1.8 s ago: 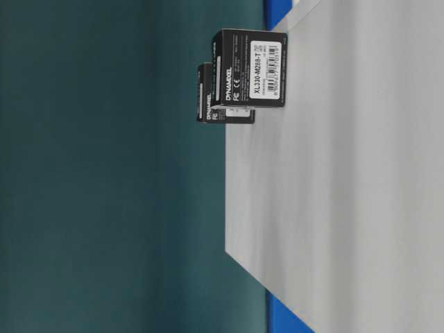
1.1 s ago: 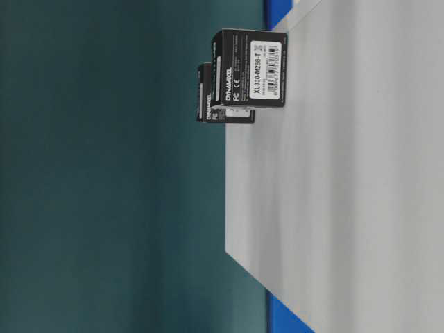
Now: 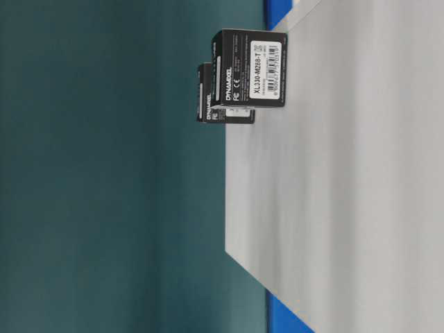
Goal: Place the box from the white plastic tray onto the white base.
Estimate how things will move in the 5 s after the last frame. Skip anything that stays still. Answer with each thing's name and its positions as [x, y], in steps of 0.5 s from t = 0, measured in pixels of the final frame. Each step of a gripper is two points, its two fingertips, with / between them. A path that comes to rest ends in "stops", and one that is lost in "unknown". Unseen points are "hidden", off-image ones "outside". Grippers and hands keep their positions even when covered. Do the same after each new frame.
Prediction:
black Dynamixel box: hidden hidden hidden hidden hidden hidden hidden hidden hidden [170, 9] [233, 26]
black robot gripper: outside outside outside outside outside outside outside outside outside [207, 0]/[191, 33] [243, 13]/[222, 44]

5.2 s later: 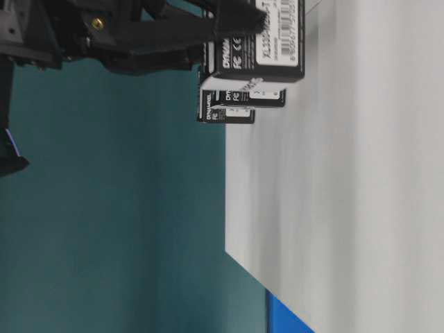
black Dynamixel box: [253, 31] [284, 35] [288, 38] stops
black robot gripper: [265, 21]/[241, 50] [296, 26]/[267, 53] [301, 29]/[271, 55] [305, 32]/[274, 57] [310, 26]/[272, 55] [292, 22]/[253, 54] [133, 38]/[118, 48] outside outside outside outside

